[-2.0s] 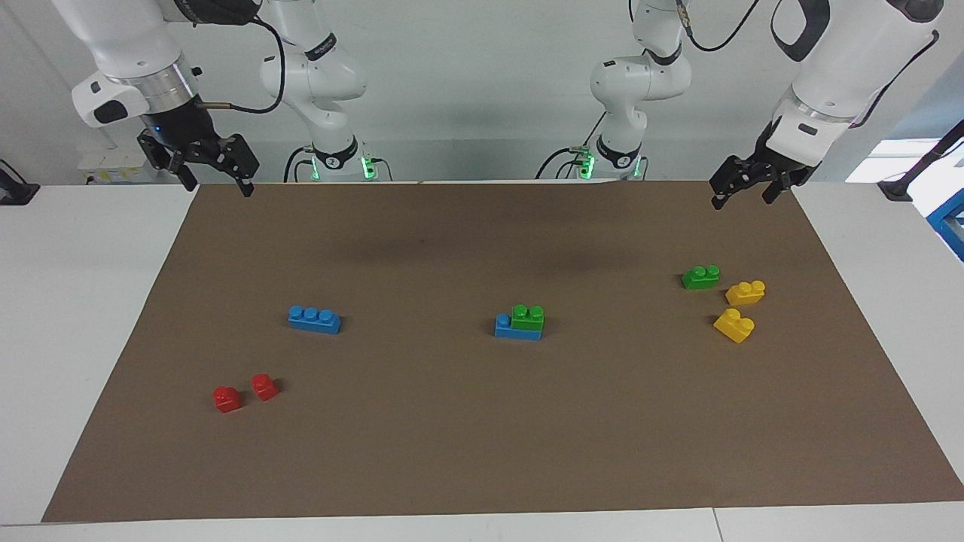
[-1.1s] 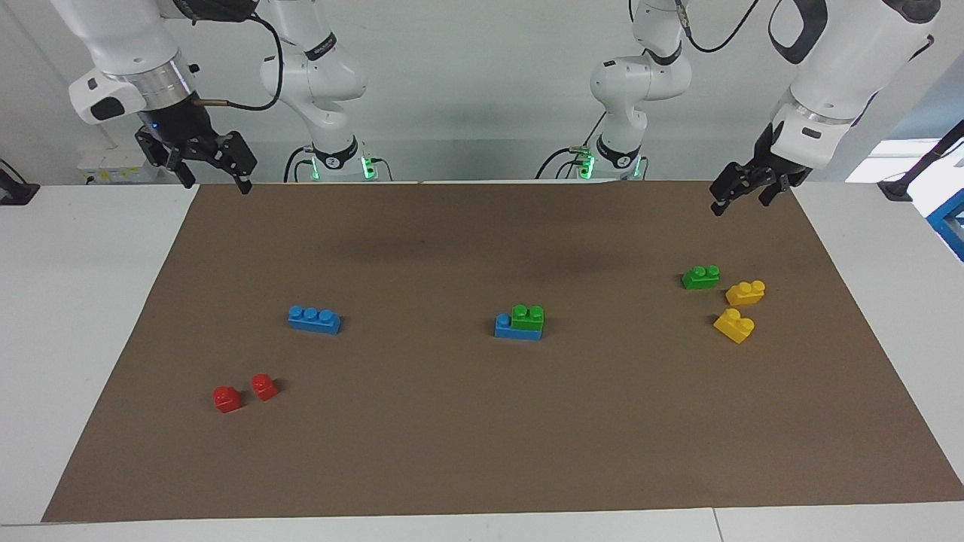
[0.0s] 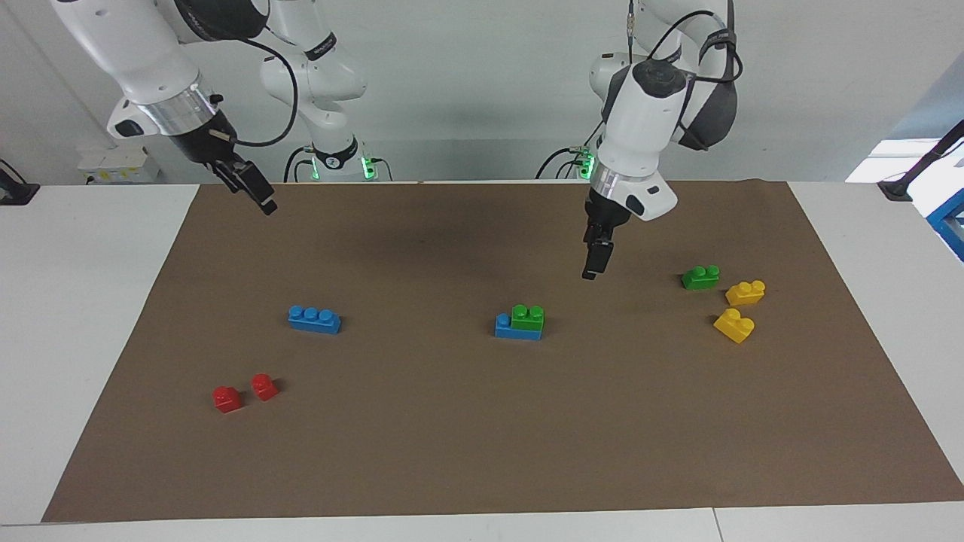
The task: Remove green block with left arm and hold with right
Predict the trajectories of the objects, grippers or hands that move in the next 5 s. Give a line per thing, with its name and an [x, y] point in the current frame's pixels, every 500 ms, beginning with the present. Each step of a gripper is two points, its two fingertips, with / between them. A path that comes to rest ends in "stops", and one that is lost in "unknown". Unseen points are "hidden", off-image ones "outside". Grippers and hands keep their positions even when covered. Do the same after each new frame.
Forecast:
robot's left gripper: [591, 277]/[591, 243] [574, 309]/[569, 273] [552, 327]/[546, 288] [543, 332]/[537, 293] [541, 335]/[532, 298] stops
robot's right gripper: [240, 190]/[271, 211] [344, 232]/[351, 265] [414, 267]/[409, 306] [450, 267]/[447, 304] [461, 274]/[458, 310] [477, 288]/[474, 323] [487, 299]/[483, 335] [500, 308]/[497, 344] [502, 315]/[499, 350] [505, 319]/[502, 354] [513, 319]/[512, 348]

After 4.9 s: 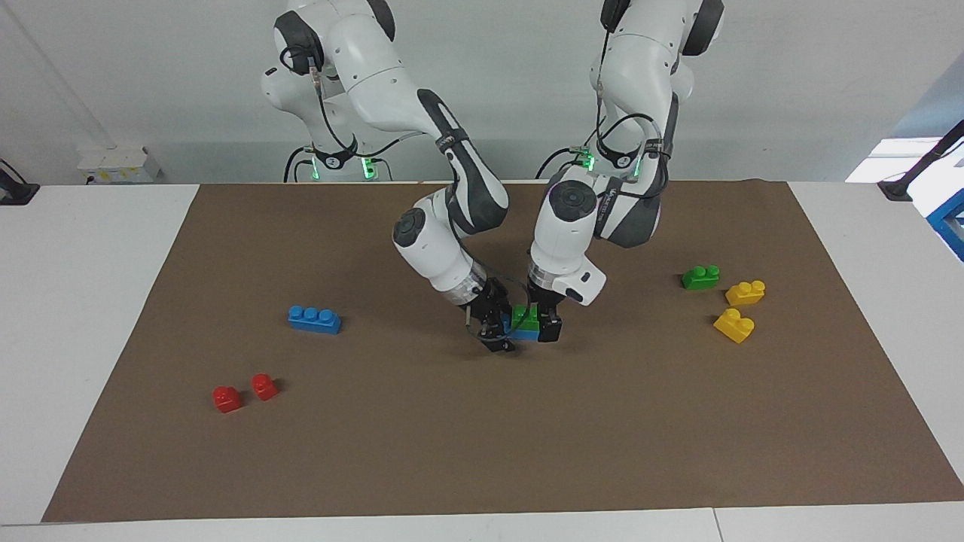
green block: [526, 318] [526, 320] [526, 326] [523, 327] [529, 319] [537, 310] [561, 295] [631, 287] [678, 291] [681, 304] [674, 312]
long blue block: [518, 328] [518, 331] [517, 336] [517, 337] [517, 337] [518, 337] [517, 337] [462, 333] [379, 330] [340, 336] [337, 355]
robot's left gripper: [543, 340]/[534, 304] [543, 341]/[534, 305] [543, 341]/[533, 305] [541, 342]/[530, 307] [534, 339]/[529, 322] [536, 335]/[533, 322] [569, 306]/[564, 293] [642, 302]/[644, 289] [685, 308]/[690, 297] [685, 319]/[693, 309] [673, 328]/[682, 319]
robot's right gripper: [512, 318]/[511, 350] [513, 324]/[512, 347] [511, 332]/[510, 345] [511, 332]/[510, 345] [511, 332]/[510, 345] [513, 331]/[513, 344] [512, 332]/[511, 345] [471, 338]/[471, 351] [347, 324]/[350, 338] [333, 333]/[334, 348] [330, 353]/[330, 368]

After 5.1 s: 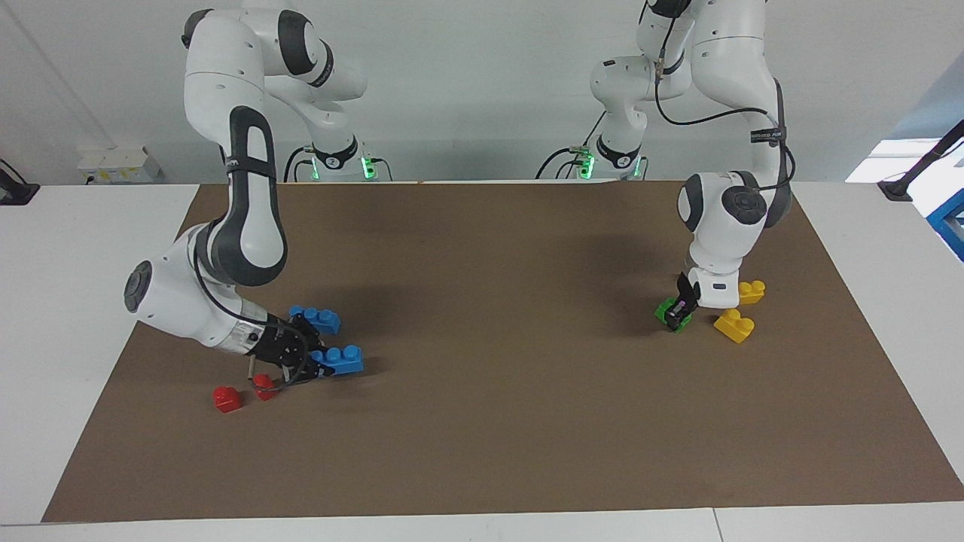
robot's left gripper: [673, 328]/[682, 319] [668, 331]/[690, 312] [687, 323]/[717, 303] [711, 263]/[752, 248] [706, 221]/[752, 213] [704, 210]/[750, 204] stops
robot's right gripper: [332, 357]/[331, 372] [336, 363]/[335, 378] [346, 364]/[346, 379] [350, 346]/[348, 385] [314, 301]/[316, 339] [258, 259]/[287, 280] [217, 188]/[268, 189] [221, 164]/[277, 165] [213, 163]/[267, 166] [214, 166]/[267, 172] [215, 169]/[267, 175]

